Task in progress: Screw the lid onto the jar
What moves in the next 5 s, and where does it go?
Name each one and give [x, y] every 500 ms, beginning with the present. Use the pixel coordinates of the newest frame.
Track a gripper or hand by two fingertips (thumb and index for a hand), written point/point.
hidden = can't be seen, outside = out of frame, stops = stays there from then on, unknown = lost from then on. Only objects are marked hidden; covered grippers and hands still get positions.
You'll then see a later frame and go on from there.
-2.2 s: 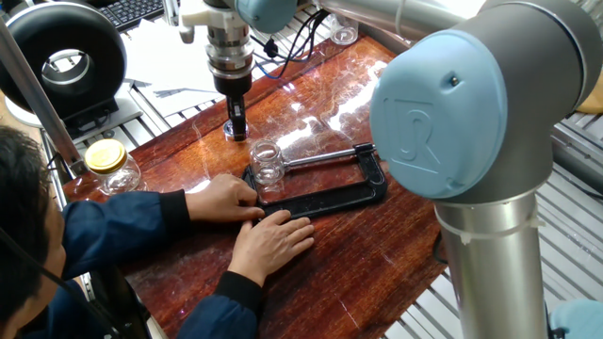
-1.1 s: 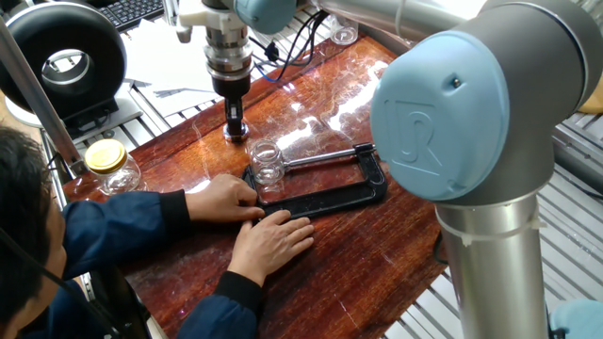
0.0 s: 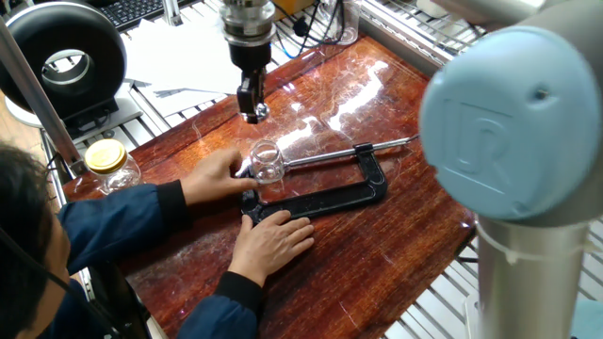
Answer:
silver metal jar lid: [255, 113] [253, 123] [252, 116] [256, 109] [257, 120] [259, 131] [264, 138] [268, 145] stops
human hand on the left: [257, 183]/[240, 163] [266, 181]/[257, 144] stops
gripper: [255, 117]/[255, 117] [252, 128]/[252, 128] [250, 120]/[251, 119] [254, 113]/[255, 112] [254, 116]/[254, 116] [256, 134]/[256, 134] [265, 143]/[265, 142] [268, 148]/[268, 148] stops

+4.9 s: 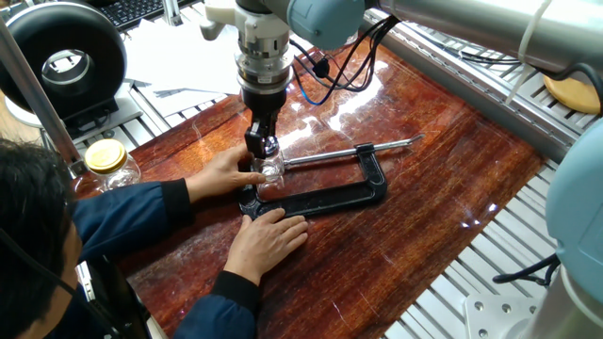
gripper: [266, 148]/[266, 148] [269, 149]/[269, 149] [270, 150]/[270, 150] [270, 150]/[270, 150] [271, 149]/[271, 149] [270, 149]/[270, 148] [267, 151]/[267, 150] [268, 151]/[269, 150] [266, 156]/[270, 145] [265, 160]/[269, 137] [264, 163]/[268, 138]

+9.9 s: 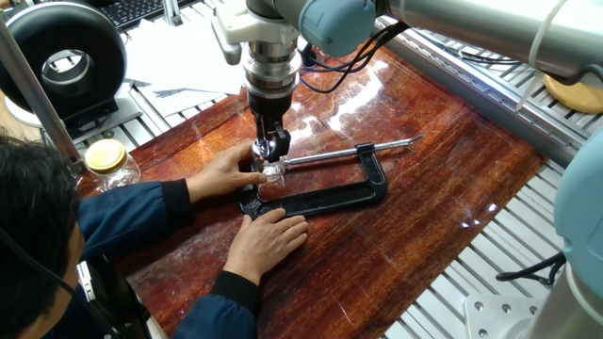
gripper: [272, 162]/[262, 140] [272, 162]/[263, 143] [272, 163]/[264, 143] [271, 163]/[266, 144] [270, 162]/[268, 144] [267, 161]/[269, 143] [266, 159]/[271, 142] [265, 158]/[272, 141] [262, 156]/[272, 139] [260, 154]/[275, 132] [250, 157]/[271, 129]

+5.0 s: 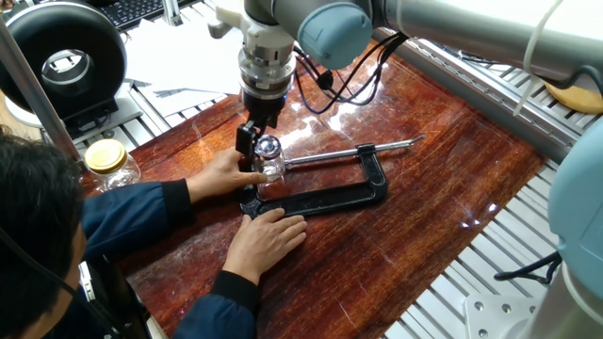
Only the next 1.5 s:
human hand on the left: [267, 178]/[249, 152] [267, 178]/[247, 153] [257, 168]/[245, 147] [253, 164]/[244, 144]
gripper: [249, 157]/[270, 129] [249, 153]/[263, 137] [260, 122]/[261, 121] [265, 100]/[265, 100]

